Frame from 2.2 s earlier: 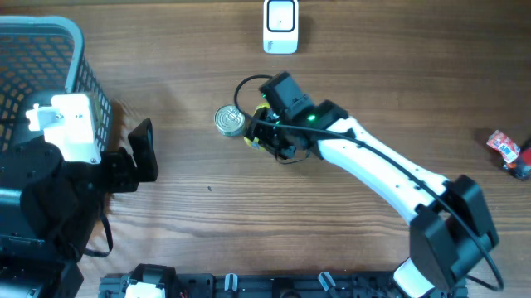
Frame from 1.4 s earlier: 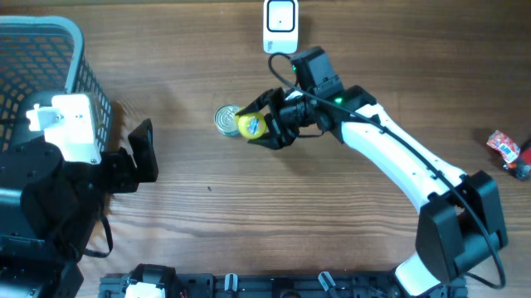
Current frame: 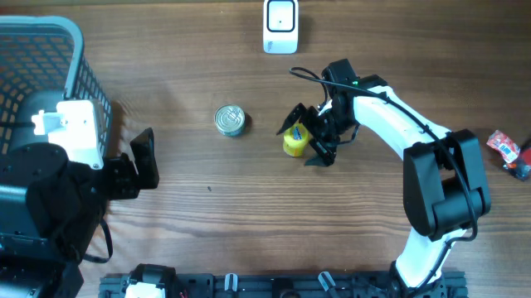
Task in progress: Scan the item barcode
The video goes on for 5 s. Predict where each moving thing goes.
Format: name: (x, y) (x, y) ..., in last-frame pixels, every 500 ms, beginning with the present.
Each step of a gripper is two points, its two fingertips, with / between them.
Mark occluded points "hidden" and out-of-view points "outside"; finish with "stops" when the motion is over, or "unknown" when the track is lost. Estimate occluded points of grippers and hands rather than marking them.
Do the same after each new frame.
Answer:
yellow bottle: (295, 140) (309, 150) (308, 150) (307, 150) (306, 150) (305, 150) (301, 151) (295, 152) (292, 141) (296, 82) (300, 23)
robot's left gripper: (85, 135)/(150, 132) (90, 126)/(153, 123) (91, 125)/(154, 122) (92, 129)/(155, 125) (93, 131)/(155, 128) (93, 132)/(155, 129) (93, 132)/(155, 129) (102, 125)/(161, 122) (104, 125)/(163, 122) (99, 120)/(159, 116) (93, 115)/(153, 108)
robot's right gripper: (279, 134)/(304, 163) (299, 140)/(337, 160) (294, 134)/(329, 157) (290, 139)/(321, 163) (298, 138)/(317, 156) (291, 143)/(313, 161) (290, 148)/(307, 160) (282, 145)/(295, 161) (277, 140)/(289, 156) (274, 57)/(288, 60) (290, 16)/(309, 14)

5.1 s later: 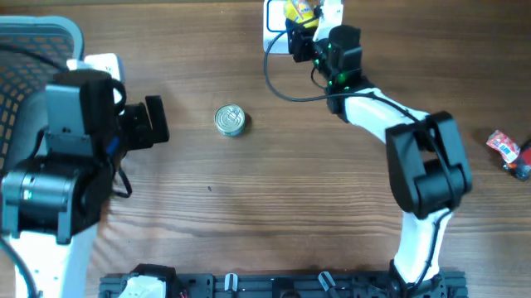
yellow bottle: (300, 12) (281, 13) (278, 12) (305, 20) (412, 71) (476, 102) (476, 106) (476, 110) stops
robot's left gripper: (96, 112)/(155, 105) (101, 109)/(158, 102) (99, 111)/(157, 104) (100, 114)/(157, 107) (119, 103)/(174, 98) (162, 93)/(212, 93) (193, 95)/(234, 111) (209, 113)/(239, 132) (166, 86)/(208, 105) (158, 120)/(205, 147) (158, 125)/(206, 146)
robot's right gripper: (288, 21)/(306, 19) (261, 19)/(279, 15) (268, 28)/(286, 21) (301, 3)/outside (443, 72)/(468, 80) (459, 111)/(479, 125) (454, 106)/(484, 131) (466, 55)/(506, 81) (321, 46)/(357, 64) (244, 96)/(269, 128) (226, 107)/(242, 142)

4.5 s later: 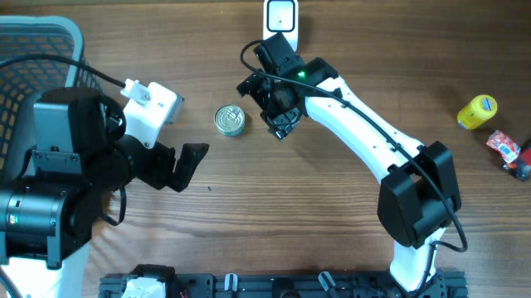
tin can with green label: (230, 121) (230, 121) (227, 115) (227, 115) (227, 115) (227, 116) (227, 116) (267, 126) (294, 132) stops
robot's left gripper: (158, 120)/(205, 147) (158, 125)/(206, 146) (164, 128)/(210, 146) (175, 102)/(218, 117) (206, 102)/(238, 117) (213, 97)/(244, 115) (216, 110)/(240, 121) (265, 120)/(293, 124) (272, 115)/(310, 124) (131, 107)/(190, 102) (115, 142)/(173, 135)
robot's right gripper: (244, 96)/(269, 128) (226, 107)/(242, 142) (219, 93)/(233, 129) (248, 86)/(267, 118) (371, 62)/(394, 94) (371, 67)/(401, 94) (372, 68)/(402, 94) (374, 75)/(406, 100) (375, 85)/(410, 107) (296, 100)/(334, 114) (281, 112)/(315, 129)

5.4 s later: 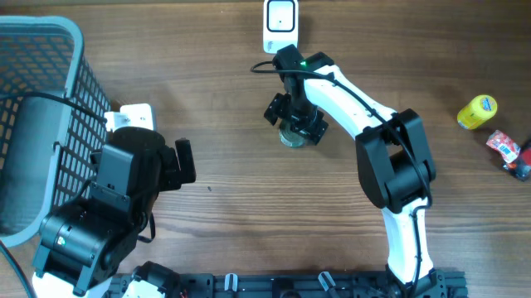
tin can with green label: (295, 132) (297, 135) (290, 157) (287, 171) (279, 113) (272, 56) (265, 11) (266, 13) (269, 11) hidden hidden
robot's right gripper: (275, 124)/(307, 142) (283, 136)/(307, 146) (273, 160)/(300, 169) (268, 175)/(296, 184) (255, 144)/(279, 153) (256, 64)/(282, 63) (254, 12)/(282, 7) (260, 10)/(287, 3) (262, 10)/(289, 4) (259, 18)/(285, 12) outside

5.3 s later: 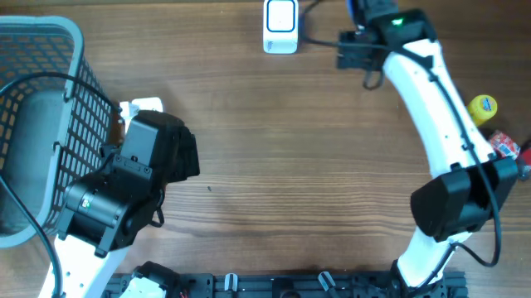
tin can with green label: hidden hidden (453, 151) (467, 151) stops
robot's left gripper: (130, 149)/(183, 143) (148, 147)/(200, 143) (149, 148)/(201, 144) (147, 153)/(199, 149) (93, 105)/(159, 101) outside/(96, 46) outside/(59, 151) (16, 247)/(118, 233) outside/(113, 272) (55, 185)/(144, 189) (115, 143)/(172, 149)
robot's right gripper: (351, 57)/(384, 58) (394, 121)/(421, 131) (444, 143)/(463, 166) (447, 136)/(471, 167) (487, 107)/outside (516, 71)/outside (454, 151)/(527, 124) outside (441, 243)/outside (393, 160)/(452, 140) (376, 158)/(419, 147)

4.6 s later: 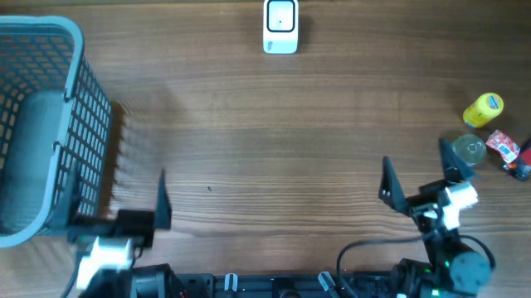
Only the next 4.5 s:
robot's left gripper: (79, 160)/(156, 167) (112, 144)/(168, 147) (133, 154)/(179, 156) (143, 164)/(184, 161) (148, 165)/(188, 163) (142, 158)/(185, 158) stops
robot's right gripper: (386, 155)/(438, 139) (375, 159)/(417, 148) (376, 159)/(418, 148) (376, 158)/(418, 148) (356, 166)/(396, 149) (345, 173)/(382, 151) (345, 173)/(382, 151) (368, 156)/(408, 150) stops

